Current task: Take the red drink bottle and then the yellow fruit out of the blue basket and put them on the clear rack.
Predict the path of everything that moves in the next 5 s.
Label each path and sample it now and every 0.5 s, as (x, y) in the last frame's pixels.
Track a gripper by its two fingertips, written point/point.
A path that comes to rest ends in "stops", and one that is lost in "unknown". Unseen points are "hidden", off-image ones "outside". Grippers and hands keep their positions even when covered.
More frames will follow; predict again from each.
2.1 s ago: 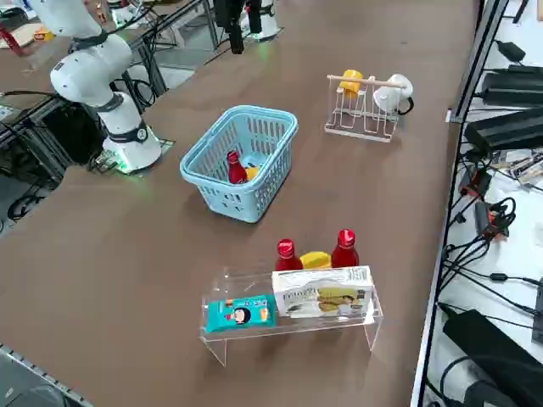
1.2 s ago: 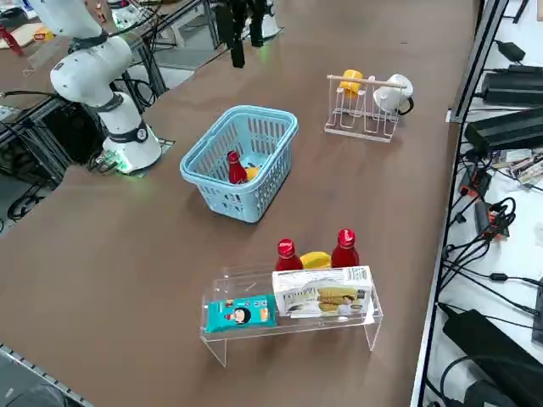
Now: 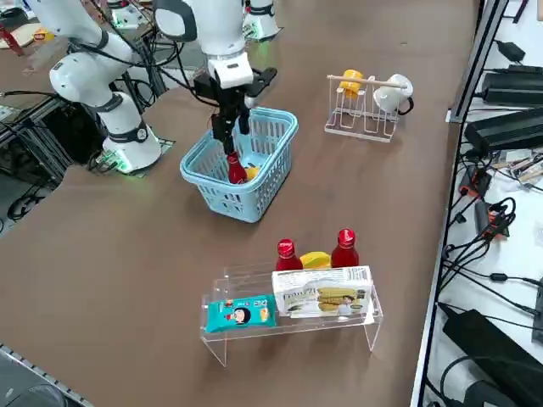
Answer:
red drink bottle: (238, 176) (238, 176) (238, 176) (238, 176) (238, 176) (238, 176) (238, 170) (238, 157) (238, 143) (228, 144) (222, 158)
gripper: (229, 154)/(245, 135) (227, 164)/(242, 146) (229, 171)/(243, 155) (230, 173)/(242, 157) (227, 174)/(239, 159) (226, 174)/(238, 160) (228, 172)/(236, 162) (230, 167)/(237, 159) (228, 125)/(236, 117) (222, 98)/(230, 90) (206, 145)/(211, 134)

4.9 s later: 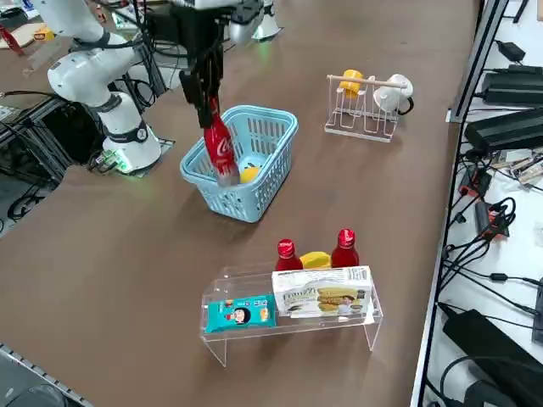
red drink bottle: (221, 145) (228, 195) (235, 245) (227, 259) (227, 265) (227, 271) (227, 279) stops
gripper: (207, 129)/(213, 119) (219, 192)/(221, 180) (223, 227)/(224, 214) (215, 247)/(217, 234) (215, 254)/(216, 240) (215, 259)/(217, 236) (216, 254)/(220, 220) (221, 171)/(231, 139) (242, 122)/(255, 97) (234, 147)/(246, 125) (236, 157)/(246, 136)

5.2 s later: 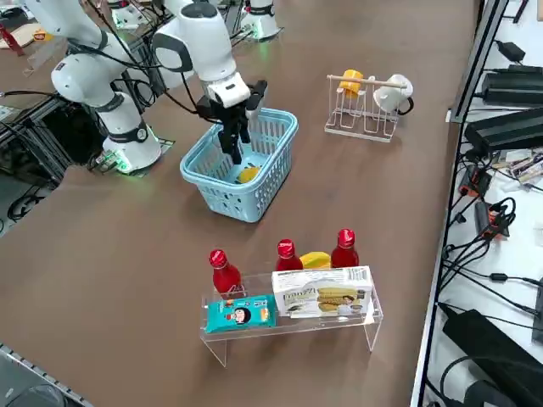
yellow lemon: (250, 176) (250, 176) (250, 176) (250, 175) (250, 175) (250, 175) (249, 168) (248, 158) (244, 145) (229, 124) (241, 156)
gripper: (238, 163)/(247, 143) (240, 171)/(248, 152) (246, 182)/(252, 163) (248, 184)/(253, 166) (251, 185)/(256, 166) (249, 187)/(254, 169) (251, 188)/(256, 171) (256, 182)/(261, 166) (241, 156)/(246, 139) (222, 135)/(231, 117) (225, 152)/(232, 134)

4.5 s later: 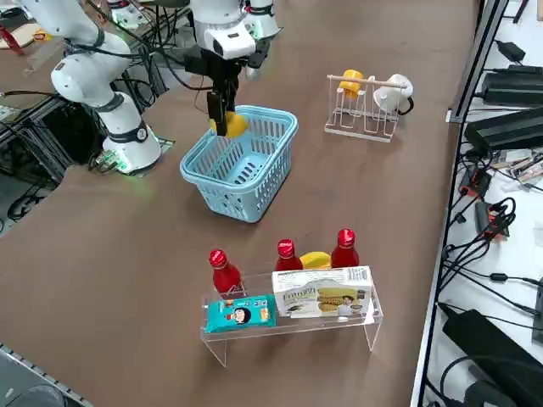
yellow lemon: (229, 124) (241, 156) (253, 188) (265, 220) (260, 246) (257, 257) (255, 265) (253, 272) stops
gripper: (222, 135)/(231, 117) (225, 152)/(232, 134) (254, 186)/(256, 169) (264, 229)/(262, 212) (260, 258)/(257, 239) (257, 269)/(252, 250) (254, 274)/(249, 255) (254, 275)/(248, 253) (255, 275)/(250, 253) (261, 244)/(259, 222) (266, 186)/(273, 163)

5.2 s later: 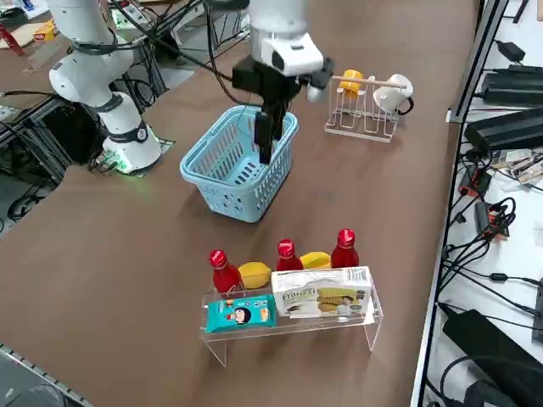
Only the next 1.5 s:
gripper: (265, 159)/(277, 136) (263, 98)/(281, 74) (247, 60)/(267, 39) (233, 47)/(252, 27)

